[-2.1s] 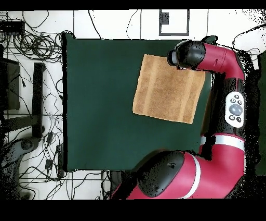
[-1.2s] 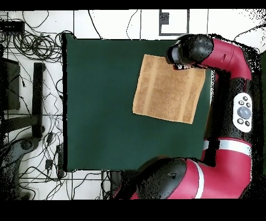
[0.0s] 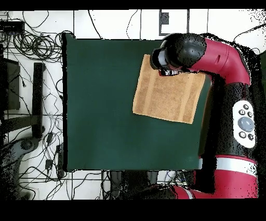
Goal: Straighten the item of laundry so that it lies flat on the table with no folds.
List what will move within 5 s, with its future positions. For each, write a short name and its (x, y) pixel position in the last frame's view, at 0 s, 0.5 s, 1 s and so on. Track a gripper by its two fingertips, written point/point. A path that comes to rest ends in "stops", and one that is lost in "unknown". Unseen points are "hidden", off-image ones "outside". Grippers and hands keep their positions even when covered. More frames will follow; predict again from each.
gripper: (166, 65)/(166, 65) (166, 75)/(166, 75) (172, 84)/(172, 84) (172, 86)/(172, 86) (167, 86)/(167, 86) (170, 87)/(170, 87) (177, 93)/(177, 93) (181, 97)/(181, 97) (181, 98)/(181, 98) (185, 90)/(185, 90) (187, 89)/(187, 89)

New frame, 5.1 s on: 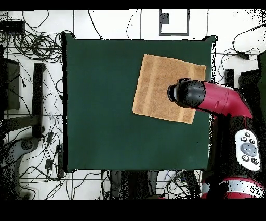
tan towel: (169, 89) (169, 89) (169, 89) (169, 89) (169, 89) (169, 89) (168, 88) (164, 86) (157, 82) stops
gripper: (187, 90)/(187, 90) (187, 92)/(187, 92) (181, 96)/(181, 96) (177, 103)/(177, 103) (176, 106)/(176, 106) (176, 106)/(176, 106) (174, 105)/(174, 105) (162, 97)/(162, 97) (150, 91)/(150, 91) (149, 91)/(149, 91) (156, 102)/(156, 102)

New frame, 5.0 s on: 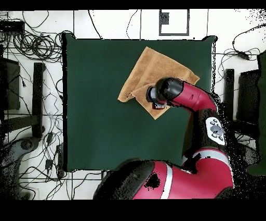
gripper: (156, 102)/(156, 102) (156, 104)/(156, 104) (153, 106)/(153, 106) (149, 108)/(149, 108) (151, 110)/(151, 110) (157, 108)/(157, 108) (159, 106)/(159, 106) (164, 94)/(164, 94) (172, 92)/(172, 92) (172, 99)/(172, 99) (161, 98)/(161, 98)

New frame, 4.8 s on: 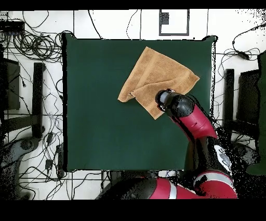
gripper: (164, 99)/(164, 99) (155, 96)/(155, 96) (151, 100)/(151, 100) (152, 100)/(152, 100) (152, 100)/(152, 100) (153, 101)/(153, 101) (159, 110)/(159, 110) (163, 118)/(163, 118) (161, 118)/(161, 118) (162, 113)/(162, 113) (171, 114)/(171, 114)

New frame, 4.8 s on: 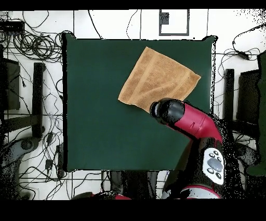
gripper: (167, 113)/(167, 113) (173, 114)/(173, 114) (173, 111)/(173, 111) (178, 110)/(178, 110) (178, 107)/(178, 107) (175, 100)/(175, 100) (172, 95)/(172, 95) (168, 96)/(168, 96) (163, 97)/(163, 97) stops

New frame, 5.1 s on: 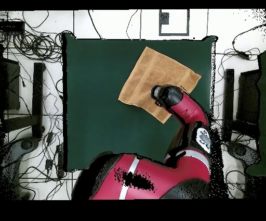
gripper: (163, 97)/(163, 97) (162, 98)/(162, 98) (164, 105)/(164, 105) (163, 109)/(163, 109) (157, 109)/(157, 109) (156, 112)/(156, 112) (156, 112)/(156, 112) (156, 112)/(156, 112) (162, 116)/(162, 116) (180, 129)/(180, 129) (181, 130)/(181, 130)

